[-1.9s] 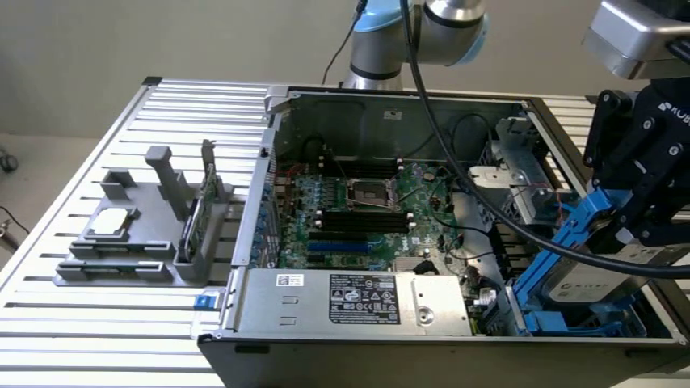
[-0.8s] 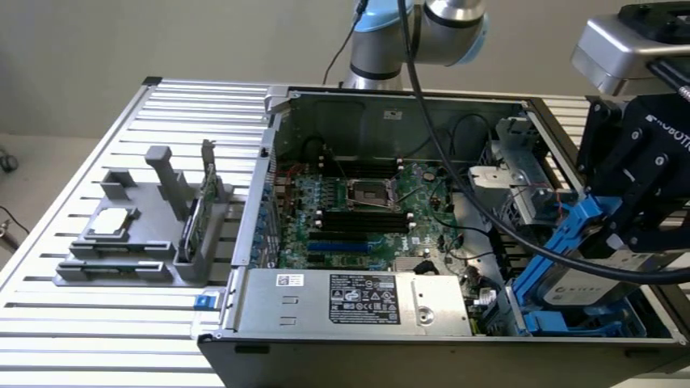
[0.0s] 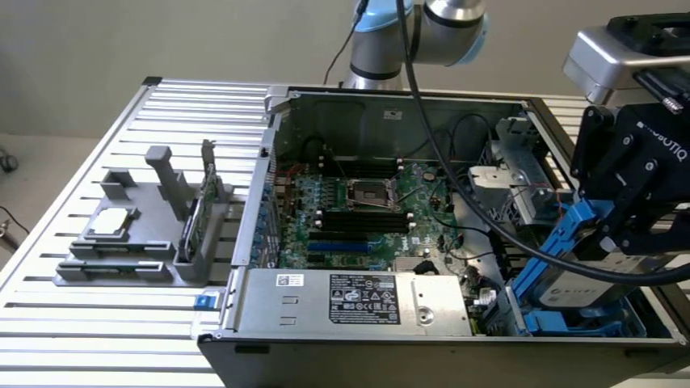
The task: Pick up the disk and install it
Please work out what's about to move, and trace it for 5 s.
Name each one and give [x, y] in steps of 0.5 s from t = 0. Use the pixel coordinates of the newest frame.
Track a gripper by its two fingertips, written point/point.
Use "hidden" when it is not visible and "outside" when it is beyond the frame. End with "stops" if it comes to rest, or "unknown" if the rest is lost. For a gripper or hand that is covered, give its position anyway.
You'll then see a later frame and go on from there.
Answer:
disk in blue caddy: [585, 269] [583, 271] [582, 273] [576, 282] [566, 296] [561, 304] stops

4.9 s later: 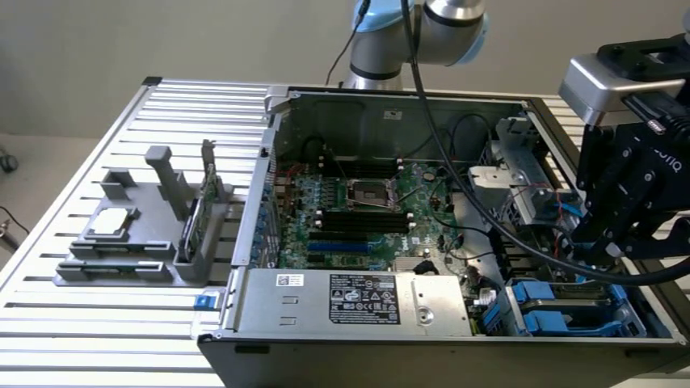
gripper: [580, 247]/[592, 267] [580, 247]/[592, 267] [580, 247]/[592, 267] [581, 247]/[592, 267] [581, 248]/[591, 268] [582, 248]/[590, 268] [582, 249]/[588, 269] [582, 251]/[586, 270] [582, 252]/[584, 271] stops

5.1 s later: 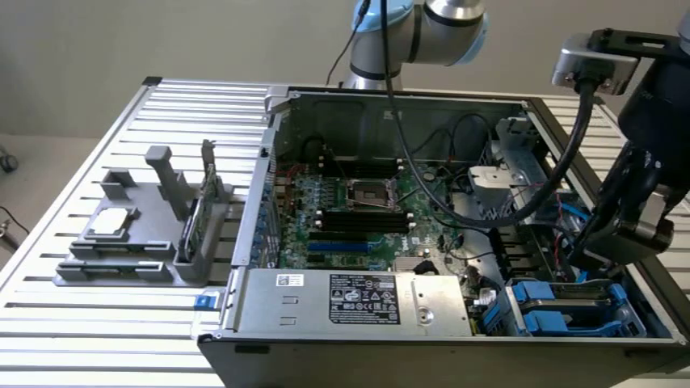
gripper: [582, 255]/[578, 272] [581, 256]/[575, 272] [581, 258]/[573, 272] [581, 258]/[570, 271] [581, 259]/[568, 270] [580, 260]/[566, 270] [580, 261]/[563, 269] [578, 262]/[561, 268] [577, 262]/[558, 266] [575, 261]/[555, 264] [573, 260]/[552, 262]

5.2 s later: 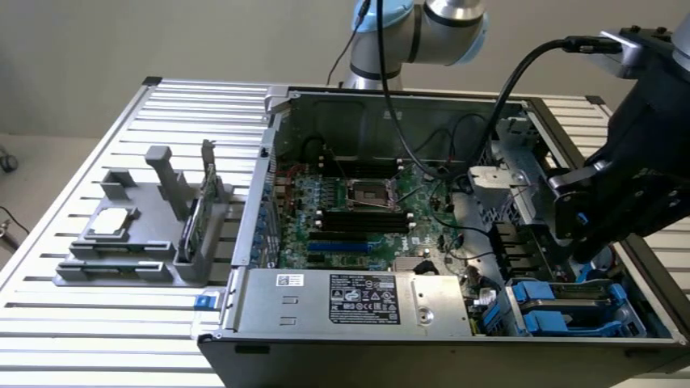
gripper: [572, 260]/[551, 261] [571, 260]/[549, 259] [570, 259]/[547, 258] [569, 259]/[546, 256] [568, 260]/[545, 255] [567, 260]/[544, 254] [567, 260]/[544, 253] [568, 260]/[545, 252] [576, 260]/[553, 251] [587, 256]/[564, 247] [600, 250]/[576, 242]

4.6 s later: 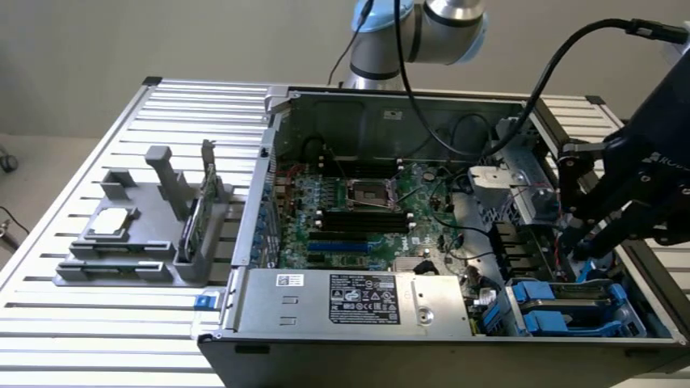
gripper: [590, 255]/[566, 246] [603, 250]/[579, 241] [616, 246]/[591, 237] [625, 246]/[600, 237] [630, 246]/[605, 236] stops

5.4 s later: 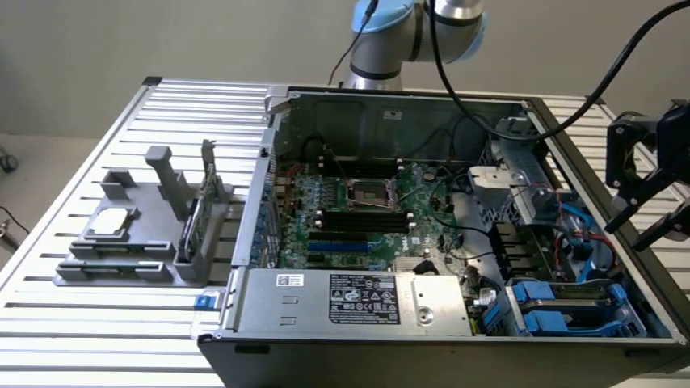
gripper: [633, 248]/[609, 233] [637, 249]/[613, 233] [640, 251]/[616, 235] [638, 257]/[614, 241] [635, 262]/[612, 246] [634, 268]/[611, 252] [634, 275]/[612, 259] [634, 284]/[612, 267] [632, 288]/[610, 271] [629, 284]/[608, 267] [630, 282]/[609, 264]

